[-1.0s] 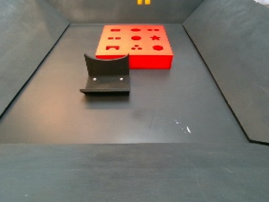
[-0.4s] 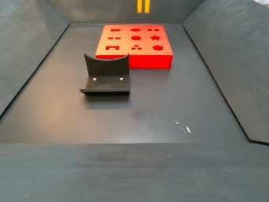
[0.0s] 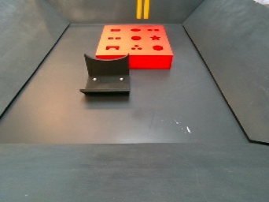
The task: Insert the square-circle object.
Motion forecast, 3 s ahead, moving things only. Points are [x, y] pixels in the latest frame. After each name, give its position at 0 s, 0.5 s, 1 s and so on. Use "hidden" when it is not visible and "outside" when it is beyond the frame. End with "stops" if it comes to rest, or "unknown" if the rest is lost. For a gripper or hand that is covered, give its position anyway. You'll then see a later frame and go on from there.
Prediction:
yellow two-pronged square-circle piece: [143, 9] [145, 11] [150, 12] [154, 13] [156, 13] stops

